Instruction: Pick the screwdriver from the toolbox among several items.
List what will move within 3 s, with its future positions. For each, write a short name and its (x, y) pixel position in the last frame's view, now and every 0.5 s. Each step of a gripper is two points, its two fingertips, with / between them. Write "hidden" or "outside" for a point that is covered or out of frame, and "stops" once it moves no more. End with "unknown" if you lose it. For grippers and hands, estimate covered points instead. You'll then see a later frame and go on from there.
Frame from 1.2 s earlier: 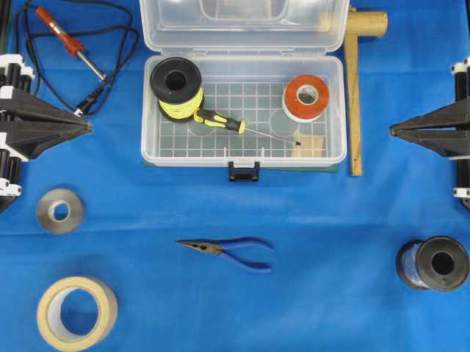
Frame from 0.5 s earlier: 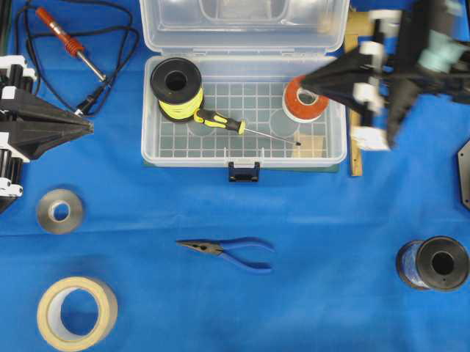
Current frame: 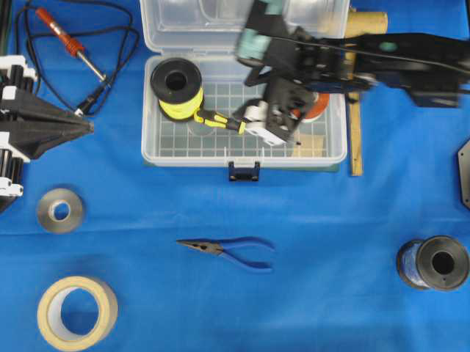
yellow and black screwdriver: (241, 127) (241, 127) (240, 122) (233, 161) (226, 199) (225, 223) (227, 228)
robot's right gripper: (233, 116)/(252, 81) (222, 135)/(241, 105) (228, 126)/(237, 113) (236, 111)/(246, 95) (214, 199)/(222, 181) (204, 234)/(212, 217) (207, 242)/(224, 205)

